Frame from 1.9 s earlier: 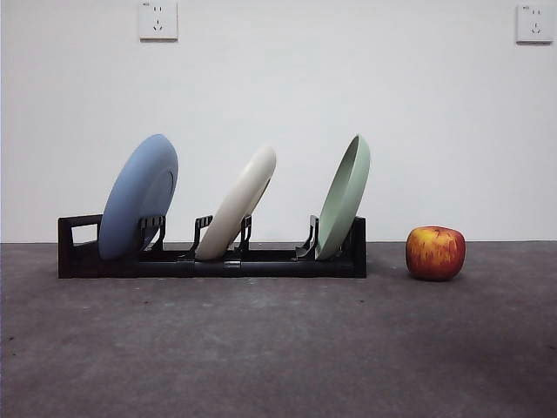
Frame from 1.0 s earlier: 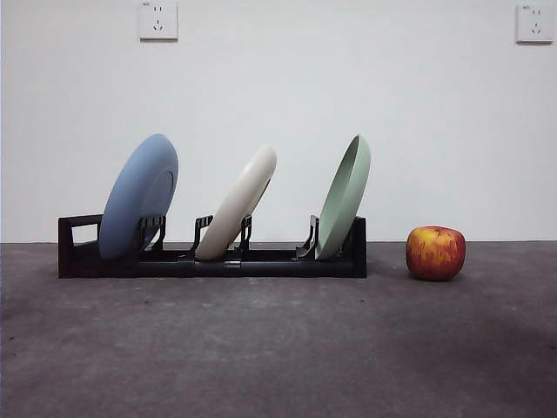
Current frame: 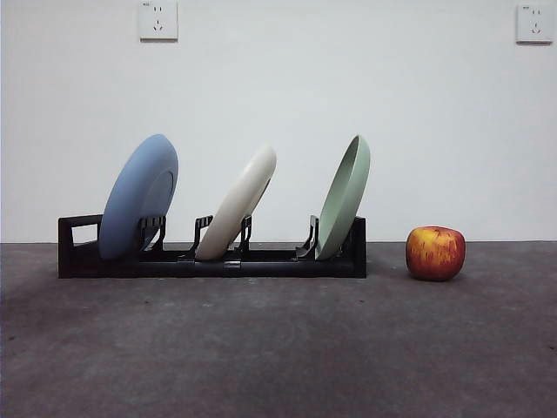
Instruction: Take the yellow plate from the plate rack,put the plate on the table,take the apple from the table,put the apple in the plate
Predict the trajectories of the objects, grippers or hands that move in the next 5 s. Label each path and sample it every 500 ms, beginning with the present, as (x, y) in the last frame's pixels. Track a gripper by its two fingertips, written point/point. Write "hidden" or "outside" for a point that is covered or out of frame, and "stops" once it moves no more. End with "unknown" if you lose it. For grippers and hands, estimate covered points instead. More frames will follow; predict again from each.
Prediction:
pale yellow plate: (236, 203) (236, 203) (236, 203) (236, 203) (236, 203) (236, 203) (236, 203) (239, 200) (238, 129) (188, 38) (197, 133)
left gripper: outside outside outside outside (231, 90)/(281, 70) (235, 132)/(284, 122) (251, 163)/(279, 163) (259, 163)/(274, 166) (250, 81)/(264, 83) outside (228, 157)/(235, 167)

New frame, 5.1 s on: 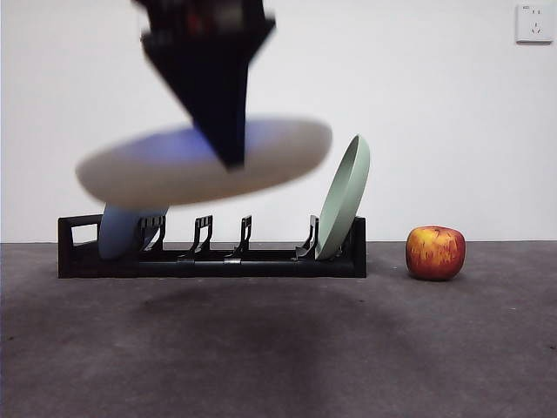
pale yellow plate: (205, 163) (221, 300) (236, 324) (239, 329) stops
red and yellow apple: (435, 253) (435, 253) (435, 253) (435, 253) (435, 253) (435, 253) (435, 253) (436, 254) (441, 209) (391, 85) (308, 121)
left gripper: (228, 157)/(235, 167) (242, 320)/(249, 337) (269, 367)/(278, 392) (300, 173)/(335, 188) outside outside outside outside outside outside outside
right gripper: outside outside outside outside outside (437, 161)/(504, 179) (406, 211)/(466, 223) (403, 240)/(462, 250) (416, 196)/(469, 205) (365, 64)/(425, 85) (281, 96)/(344, 114)

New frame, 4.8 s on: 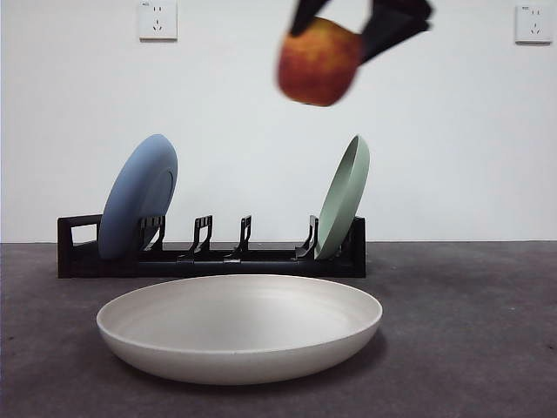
red and yellow apple: (319, 62) (295, 193) (277, 298) (274, 300) (269, 300) stops
right gripper: (293, 34)/(355, 64) (266, 172)/(330, 177) (244, 282)/(311, 268) (239, 286)/(311, 275) (228, 253)/(318, 263) (255, 128)/(333, 158) (312, 0)/(383, 10) outside outside outside outside

